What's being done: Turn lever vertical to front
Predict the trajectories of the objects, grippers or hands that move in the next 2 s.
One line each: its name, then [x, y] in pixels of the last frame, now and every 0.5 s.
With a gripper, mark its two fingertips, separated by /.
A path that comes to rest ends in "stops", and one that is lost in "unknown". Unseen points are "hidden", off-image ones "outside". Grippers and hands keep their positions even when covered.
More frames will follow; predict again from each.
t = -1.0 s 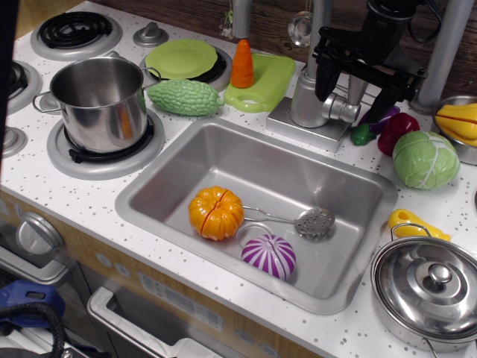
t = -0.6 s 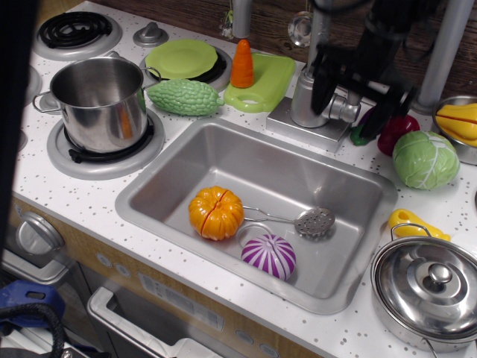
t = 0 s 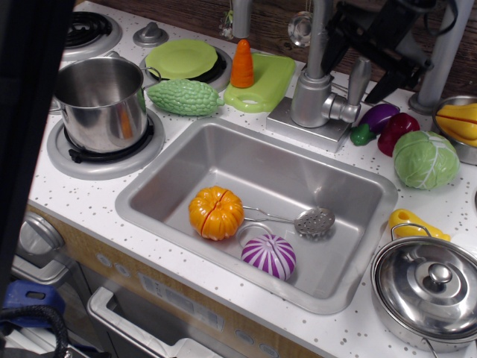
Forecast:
gray faucet lever: [357, 86] [357, 86] [357, 86] [349, 104] [341, 122]
black robot gripper: [326, 72]/[369, 103] [350, 61]/[390, 86] [351, 66]/[375, 79] [340, 94]/[363, 106] [329, 122]/[351, 133]

